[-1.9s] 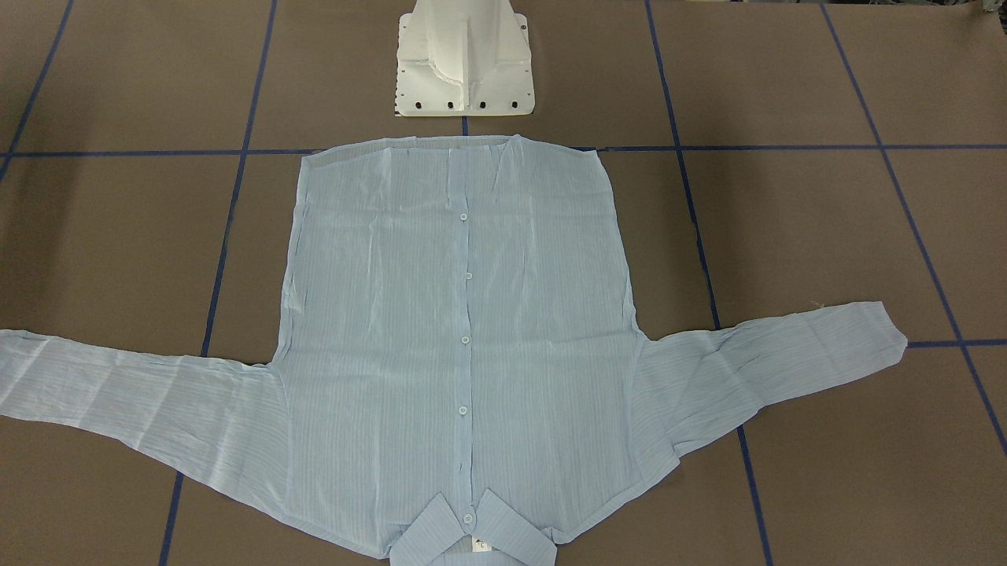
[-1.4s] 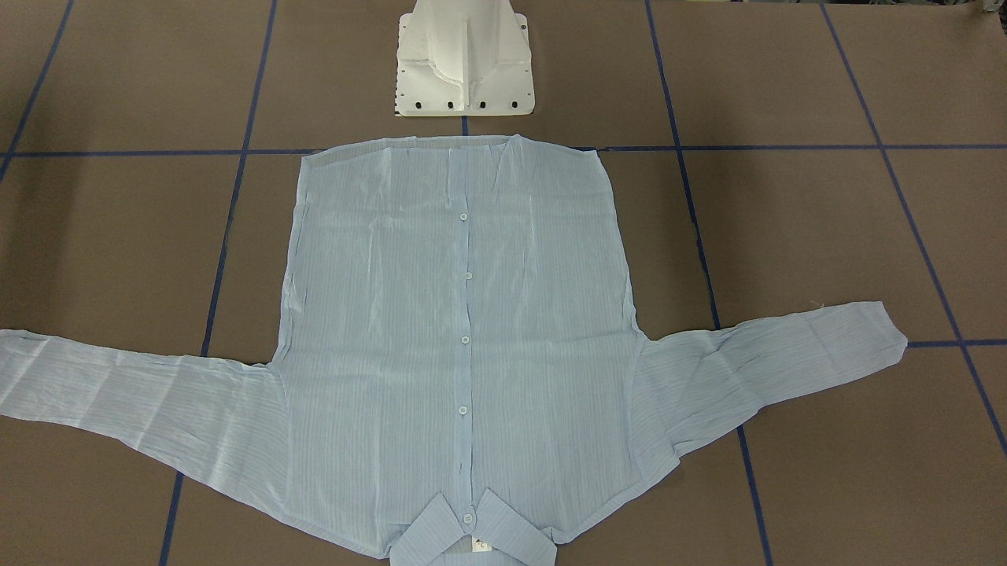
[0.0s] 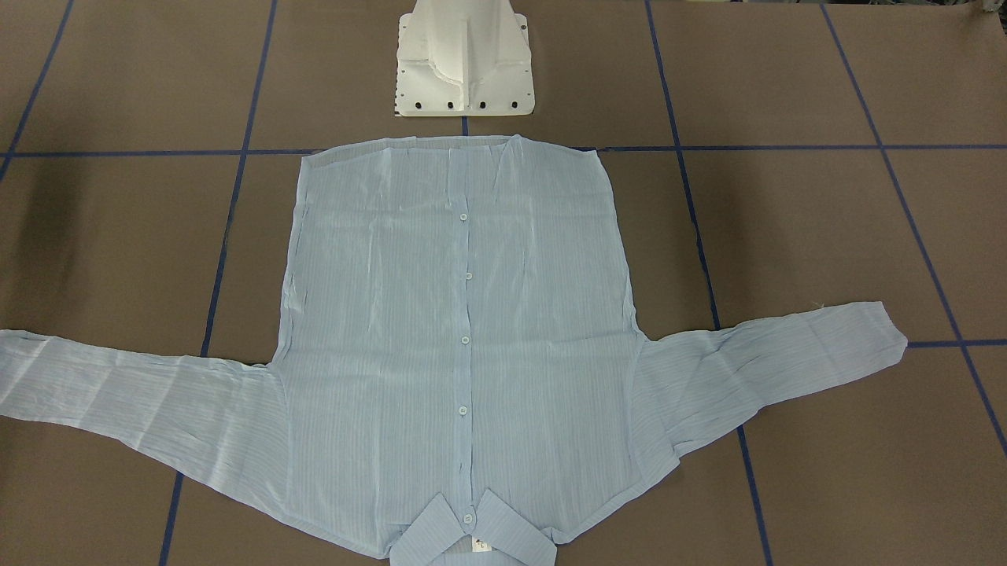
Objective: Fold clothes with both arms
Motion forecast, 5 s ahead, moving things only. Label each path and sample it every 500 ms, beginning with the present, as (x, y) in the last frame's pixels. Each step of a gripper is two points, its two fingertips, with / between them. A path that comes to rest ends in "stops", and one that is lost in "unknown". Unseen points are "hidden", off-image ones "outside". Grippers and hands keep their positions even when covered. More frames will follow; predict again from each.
light blue button-up shirt: (456, 360) (456, 360) (456, 360) (456, 360) (456, 360) (457, 360) (457, 360) (465, 358) (484, 354) (495, 351) (497, 351)
robot's right gripper: outside outside (9, 335)/outside (18, 345)/outside (14, 352)/outside outside outside (188, 381)/(186, 382) (414, 353)/(412, 354) (508, 335)/(506, 335) (548, 326)/(535, 330)

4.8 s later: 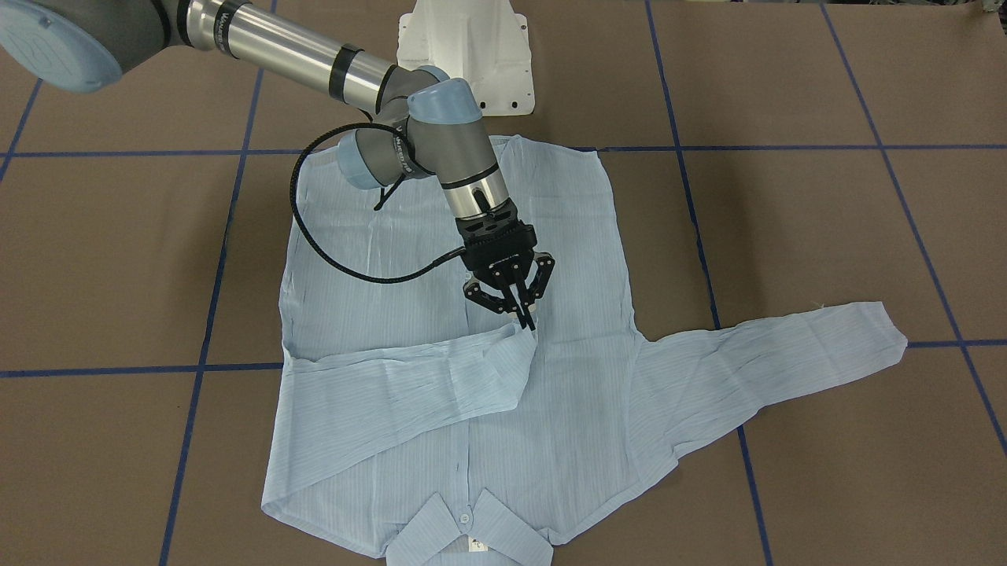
robot's left gripper: outside outside outside outside/(996, 264) (968, 300)/(917, 288) (899, 301)/(869, 294) (889, 311)/(860, 304) stops
robot's right gripper: (531, 330)/(529, 331) (580, 313)/(537, 323) (519, 347)/(452, 355) (257, 363)/(180, 375) (44, 319)/outside (12, 292)/outside stops

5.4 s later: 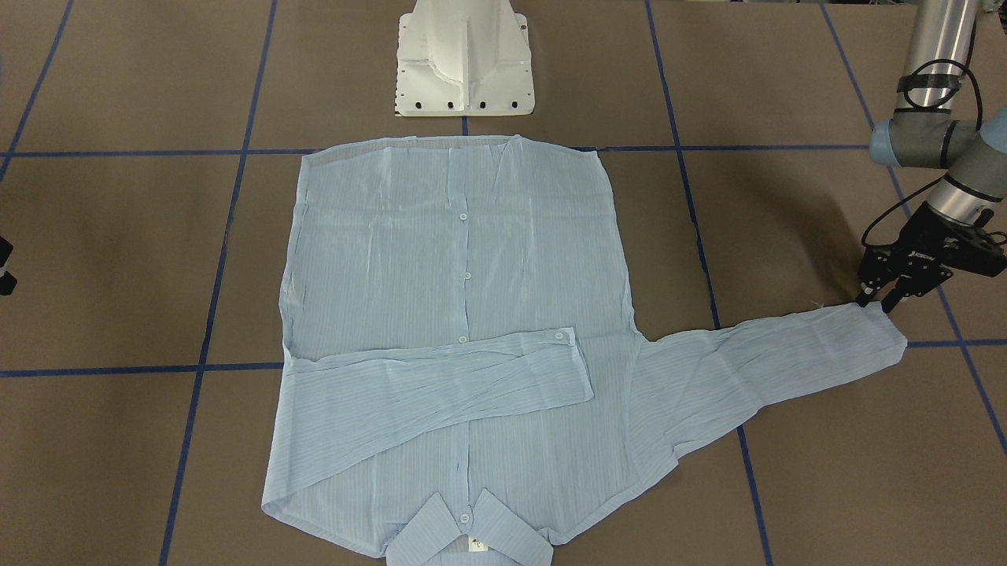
light blue button-up shirt: (497, 351) (496, 351) (495, 352) (487, 352) (475, 350) (463, 349) stops
robot's left gripper: (884, 310)/(857, 304) (871, 308)/(869, 307) (862, 315)/(861, 314) (800, 352)/(799, 352) (610, 345)/(608, 345) (470, 317)/(469, 317) (417, 304)/(416, 303) (413, 303)/(389, 291) (485, 291)/(430, 267) (589, 294)/(533, 265) (688, 315)/(630, 282)
robot's right gripper: (10, 291)/outside (11, 290)/outside (11, 290)/outside (12, 287)/outside (13, 287)/outside (13, 287)/outside (14, 287)/outside (15, 285)/outside (100, 266)/(28, 272) (281, 291)/(212, 296) (418, 362)/(349, 364)

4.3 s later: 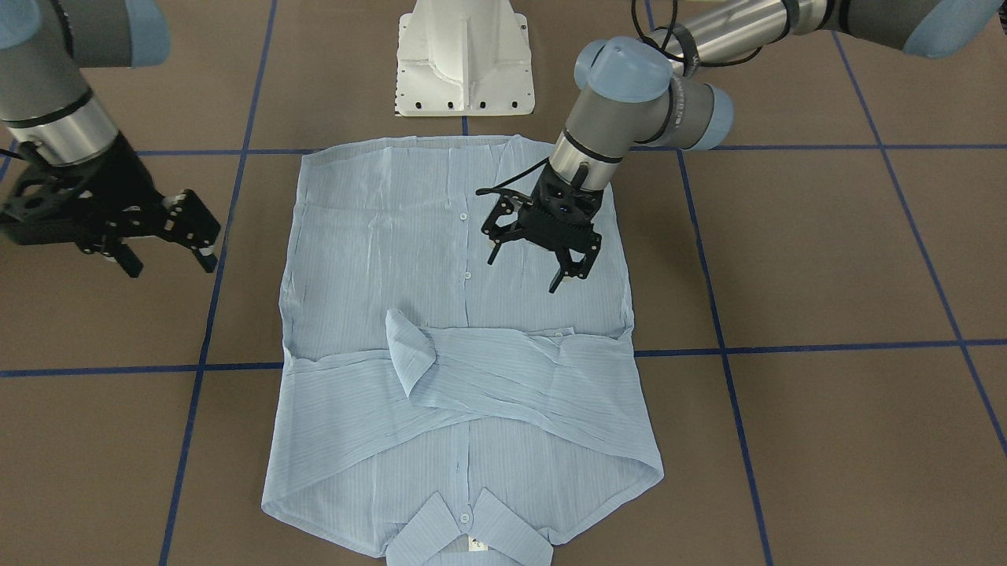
robot's left gripper: (542, 290)/(487, 264) (641, 306)/(585, 273) (713, 316)/(656, 281) (721, 314)/(664, 279) (721, 314)/(664, 279) (721, 314)/(664, 279) (721, 314)/(664, 280) (718, 306)/(660, 274) (705, 246)/(651, 226) (641, 195)/(594, 185) (626, 176)/(583, 170)
robot's right gripper: (204, 270)/(135, 274) (355, 327)/(285, 331) (456, 379)/(391, 379) (454, 376)/(394, 377) (437, 372)/(381, 376) (417, 372)/(363, 376) (325, 387)/(266, 398) (280, 356)/(206, 370) (279, 265)/(207, 267) (327, 199)/(268, 198) (343, 181)/(287, 182)

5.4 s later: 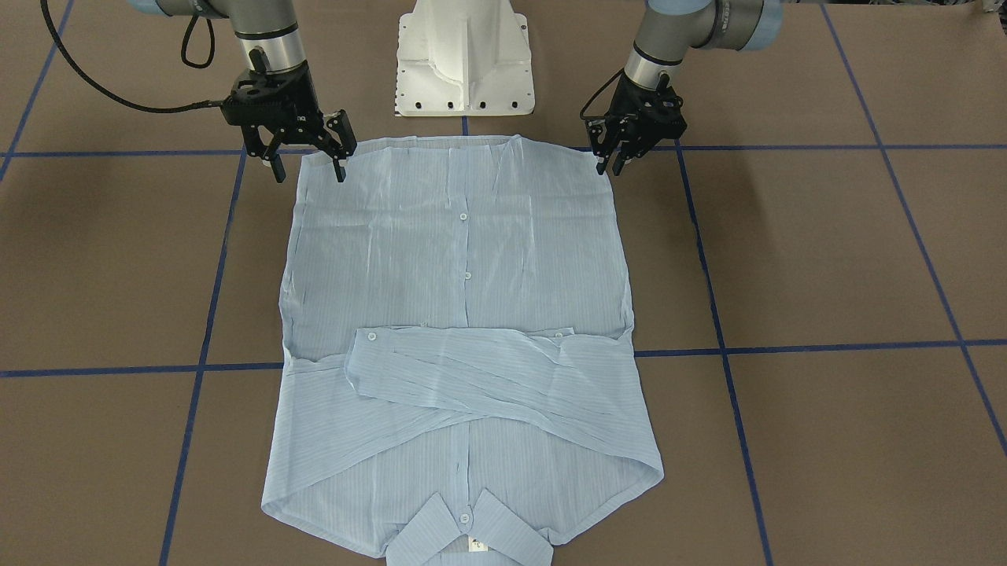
robot's left gripper: (614, 174)/(598, 173) (609, 165)/(594, 164) (596, 158)/(582, 157) (598, 158)/(584, 157) (598, 159)/(587, 158) (592, 157)/(592, 157) stops
robot's right gripper: (341, 182)/(286, 182) (341, 182)/(285, 183) (341, 182)/(286, 183) (342, 182)/(287, 183) (343, 182)/(287, 183) (341, 181)/(286, 182) (334, 173)/(283, 175) (333, 160)/(291, 160) (316, 159)/(279, 159) (325, 162)/(291, 162) (322, 165)/(298, 165)

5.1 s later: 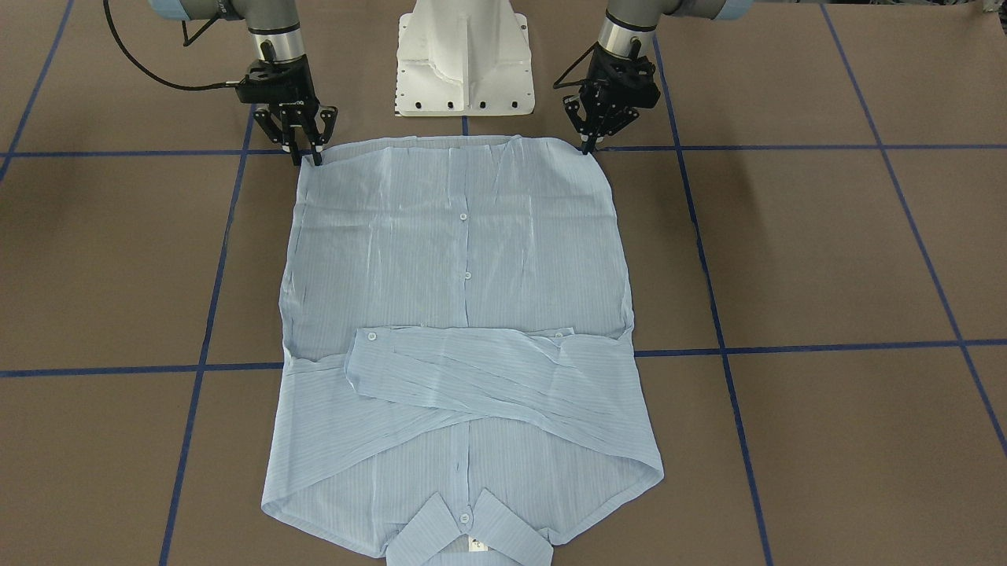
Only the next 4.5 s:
light blue button-up shirt: (461, 349) (461, 349) (461, 347) (459, 312) (458, 277) (456, 245) (456, 285) (456, 320) (458, 324) (459, 329)
robot's left gripper: (585, 155)/(585, 155) (585, 154)/(585, 154) (585, 154)/(585, 154) (581, 145)/(581, 145) (588, 56)/(587, 56) (586, 40)/(586, 40) (596, 158)/(596, 158) (618, 249)/(618, 249) (632, 336)/(632, 336) (648, 365)/(648, 365)
robot's right gripper: (320, 166)/(301, 166) (328, 163)/(313, 163) (318, 164)/(317, 164) (312, 154)/(312, 154) (286, 59)/(286, 59) (307, 61)/(307, 61) (293, 132)/(292, 132) (276, 213)/(276, 212) (278, 322)/(278, 322) (271, 371)/(271, 371)

